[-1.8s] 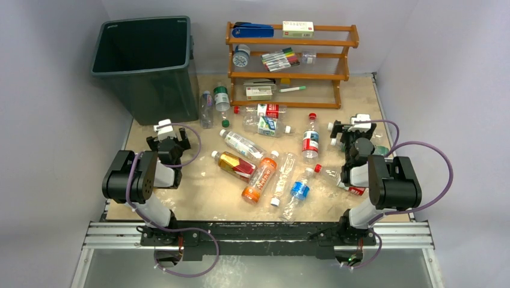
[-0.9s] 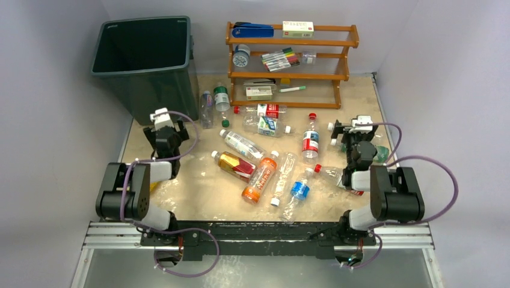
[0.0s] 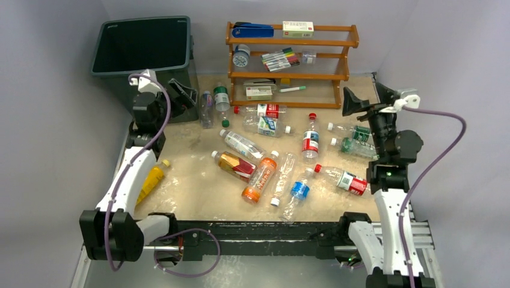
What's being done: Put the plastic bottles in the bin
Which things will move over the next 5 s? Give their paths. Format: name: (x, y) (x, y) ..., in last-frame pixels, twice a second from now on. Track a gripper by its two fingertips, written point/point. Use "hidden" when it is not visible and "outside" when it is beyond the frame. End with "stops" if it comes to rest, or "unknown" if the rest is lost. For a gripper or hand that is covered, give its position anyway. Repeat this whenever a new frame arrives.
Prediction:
red and gold labelled bottle: (234, 165) (234, 165) (234, 165) (234, 165) (234, 165) (234, 165) (222, 148) (206, 127) (182, 83) (162, 53) (151, 53)
robot's left gripper: (178, 100)/(196, 91) (177, 106)/(192, 91) (207, 140)/(222, 125) (222, 173)/(236, 156) (229, 175)/(243, 157) (231, 169)/(240, 159) (219, 162)/(230, 152) (201, 130)/(213, 120) (181, 90)/(194, 79) (154, 54)/(165, 39) (136, 54)/(146, 36)
robot's right gripper: (346, 86)/(376, 82) (334, 94)/(356, 95) (319, 118)/(335, 124) (306, 137)/(323, 142) (307, 140)/(324, 143) (308, 141)/(326, 144) (307, 145)/(325, 148) stops

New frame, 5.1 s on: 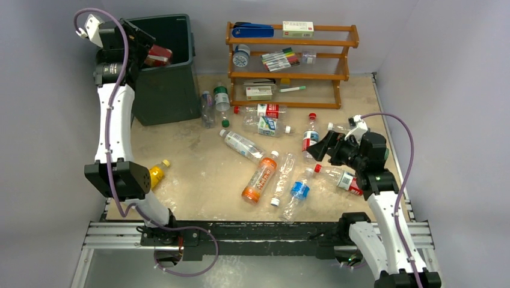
robot's left gripper: (136, 58)/(149, 38) (139, 67)/(153, 46) (145, 128)/(162, 108) (144, 152)/(164, 136) (134, 152)/(158, 144) (155, 151)/(174, 152) (159, 159)/(179, 163) (159, 161)/(175, 165) (164, 163)/(170, 165) (156, 160)/(173, 165) (157, 161)/(175, 166)
robot's right gripper: (308, 147)/(325, 150) (311, 132)/(330, 133) (306, 132)/(322, 133) (298, 142)/(311, 143) (295, 149)/(306, 148) (292, 153)/(303, 150) (293, 153)/(304, 150) stops

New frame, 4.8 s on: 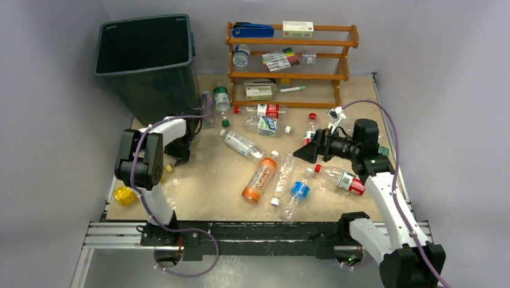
yellow bottle: (141, 186) (141, 186) (142, 186) (144, 185) (146, 184) (147, 185) (154, 182) (167, 168) (193, 151) (216, 148) (224, 151)
robot's left gripper: (156, 160)/(174, 165) (159, 159)/(178, 164) (149, 144)/(172, 146) (121, 156)/(141, 140) (111, 189)/(121, 165) (118, 209)/(122, 186) (126, 208)/(129, 186) (143, 187)/(150, 171) (168, 156)/(181, 144) (187, 149)/(204, 141) (190, 154)/(211, 148)
robot's right gripper: (294, 152)/(306, 148) (296, 154)/(307, 148) (295, 156)/(306, 151) (295, 154)/(306, 150) (292, 158)/(303, 153) (288, 161)/(299, 157) (286, 162)/(298, 158) (286, 162)/(298, 158) (287, 161)/(300, 158) (290, 165)/(304, 162) (292, 160)/(306, 159)

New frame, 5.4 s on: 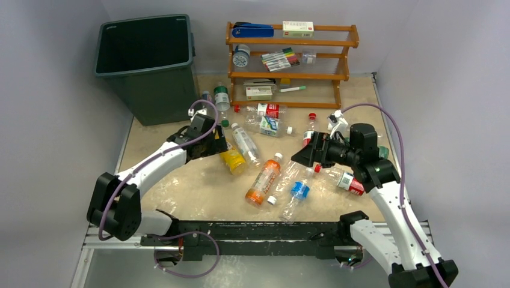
yellow bottle: (228, 153) (230, 153) (230, 153) (227, 156) (226, 155) (226, 138) (225, 108) (198, 76) (170, 45) (152, 25) hidden
robot's left gripper: (205, 153)/(225, 148) (214, 157)/(234, 151) (220, 159)/(238, 152) (221, 162)/(234, 158) (217, 163)/(230, 158) (220, 160)/(232, 155) (219, 119)/(233, 114) (193, 69)/(206, 61) (159, 46)/(167, 34) (150, 45)/(159, 28) (141, 46)/(155, 29)
robot's right gripper: (292, 157)/(307, 157) (292, 162)/(307, 162) (292, 163)/(307, 163) (293, 167)/(307, 167) (292, 168)/(306, 168) stops

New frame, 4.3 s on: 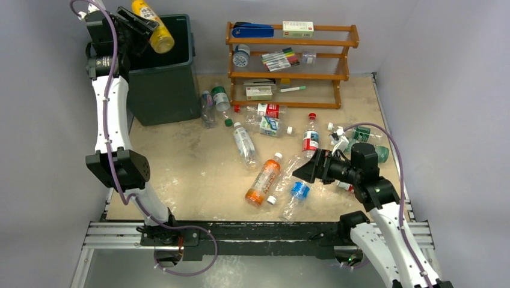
clear bottle with white label: (245, 146) (245, 146) (245, 146) (245, 146) (245, 146) (245, 146) (245, 146) (244, 146) (240, 137) (228, 126) (228, 97)
robot's left gripper: (149, 37)/(156, 23) (142, 46)/(154, 29) (178, 69)/(196, 56) (213, 125)/(232, 118) (236, 156)/(253, 150) (241, 161)/(258, 154) (242, 161)/(256, 156) (240, 163)/(254, 159) (235, 159)/(250, 156) (221, 151)/(237, 147) (220, 118)/(238, 114)
robot's right gripper: (293, 172)/(307, 172) (293, 172)/(307, 172) (293, 168)/(307, 168) (291, 169)/(305, 170) (291, 170)/(305, 171) (292, 175)/(306, 176) (292, 175)/(306, 176) (291, 178)/(305, 179) (290, 179)/(304, 180) (286, 155)/(301, 157) (289, 151)/(303, 152)

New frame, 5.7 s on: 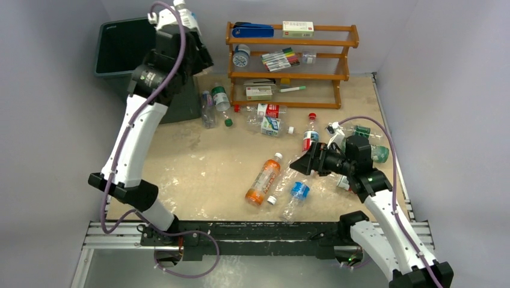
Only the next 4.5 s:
clear bottle with white label: (192, 35) (169, 32) (171, 34) hidden hidden hidden hidden hidden hidden hidden
orange bottle: (264, 181) (264, 181) (264, 181) (264, 181) (264, 181) (264, 181) (264, 181) (263, 180) (261, 175) (261, 169)
robot's left gripper: (190, 62)/(208, 54) (165, 42)/(178, 31) (159, 45)/(175, 32) (165, 61)/(184, 49) (213, 107)/(234, 102) (241, 149)/(261, 151) (250, 168)/(269, 175) (254, 178)/(271, 186) (255, 180)/(266, 185) (256, 163)/(268, 168)
robot's right gripper: (291, 165)/(305, 164) (290, 167)/(304, 167) (290, 167)/(304, 168) (289, 169)/(303, 170) (290, 170)/(305, 173) stops

